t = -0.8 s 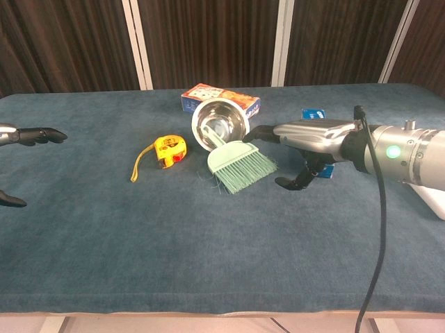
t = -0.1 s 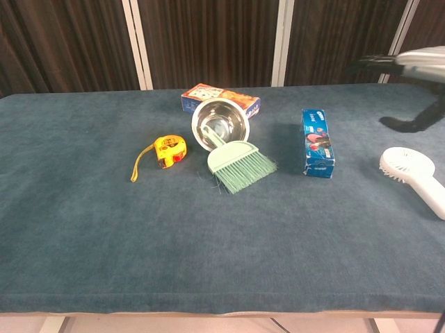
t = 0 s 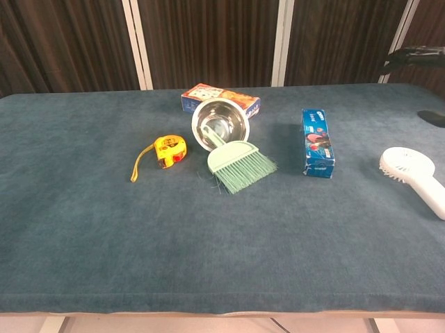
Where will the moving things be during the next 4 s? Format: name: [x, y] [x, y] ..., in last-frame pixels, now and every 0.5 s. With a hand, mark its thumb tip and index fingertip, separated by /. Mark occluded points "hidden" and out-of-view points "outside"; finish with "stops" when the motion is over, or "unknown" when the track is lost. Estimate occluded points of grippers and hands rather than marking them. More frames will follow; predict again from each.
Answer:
right robot hand: [419, 113]/[381, 73] outside outside [442, 175]/[439, 146] [436, 179]/[434, 151] [431, 181]/[428, 154] [431, 177]/[429, 150] outside outside

